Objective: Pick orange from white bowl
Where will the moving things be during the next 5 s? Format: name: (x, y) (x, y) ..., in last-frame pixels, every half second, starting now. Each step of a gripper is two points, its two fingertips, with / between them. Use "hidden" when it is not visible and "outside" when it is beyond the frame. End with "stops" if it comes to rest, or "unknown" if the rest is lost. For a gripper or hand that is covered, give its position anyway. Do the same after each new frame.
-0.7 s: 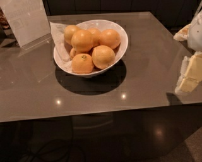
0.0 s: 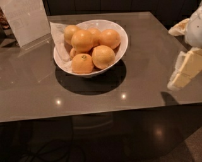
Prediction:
robot gripper: (171, 87)/(169, 32) (152, 76)/(150, 22) (134, 65)/(131, 13) (118, 63)/(114, 14) (102, 61)/(98, 16) (100, 59)/(96, 14) (97, 55)/(94, 14) (92, 54)/(90, 16) (84, 56)/(83, 19) (82, 57)/(80, 22) (80, 59)/(78, 26)

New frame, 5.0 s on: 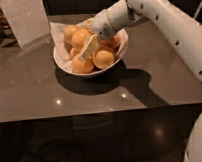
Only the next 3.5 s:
orange: (82, 41) (82, 41) (82, 40) (82, 40) (82, 40) (82, 39) (85, 38) (89, 36)
robot gripper: (80, 59)/(78, 26) (78, 56)/(78, 27) (75, 53)/(78, 28) (75, 53)/(78, 28) (75, 52)/(78, 28) (76, 51)/(78, 27) (79, 50)/(82, 25) (84, 50)/(84, 22)

